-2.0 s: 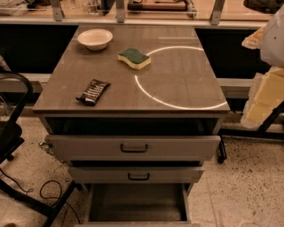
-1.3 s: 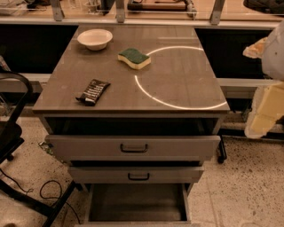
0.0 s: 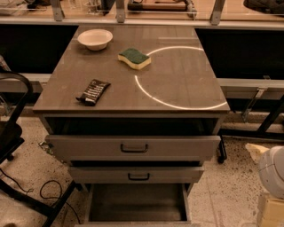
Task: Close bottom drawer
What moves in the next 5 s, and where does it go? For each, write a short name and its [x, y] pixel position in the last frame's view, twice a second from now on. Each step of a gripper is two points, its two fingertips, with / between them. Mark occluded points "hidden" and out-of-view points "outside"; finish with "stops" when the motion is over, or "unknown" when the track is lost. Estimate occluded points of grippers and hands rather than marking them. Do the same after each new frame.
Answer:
robot gripper with yellow fingers: [246, 145]/[262, 225] [247, 152]/[263, 225] [250, 174]/[264, 225] outside outside outside [230, 219]/[244, 225] [225, 221]/[237, 225] outside outside outside

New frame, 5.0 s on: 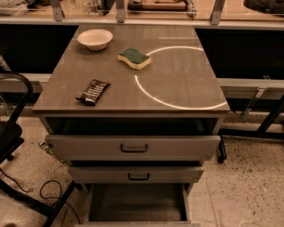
gray drawer with black handle: [138, 206] [138, 206] [138, 206] [138, 206] [138, 206] [138, 206] [138, 206] [138, 203] [138, 200] [138, 192] [138, 189]
robot gripper with yellow fingers: outside outside outside outside outside outside outside outside [156, 223]/[159, 225] [153, 214]/[156, 225] [150, 208]/[153, 224]

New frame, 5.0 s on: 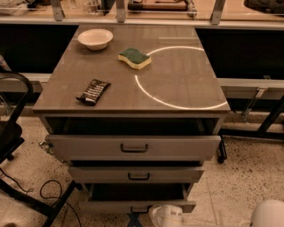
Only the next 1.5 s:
gray drawer with black handle: [138, 189] [138, 184] [138, 181] [138, 179]
robot gripper with yellow fingers: [150, 208]/[153, 224] [146, 206]/[150, 219] [143, 203]/[147, 214] [140, 201]/[145, 211]

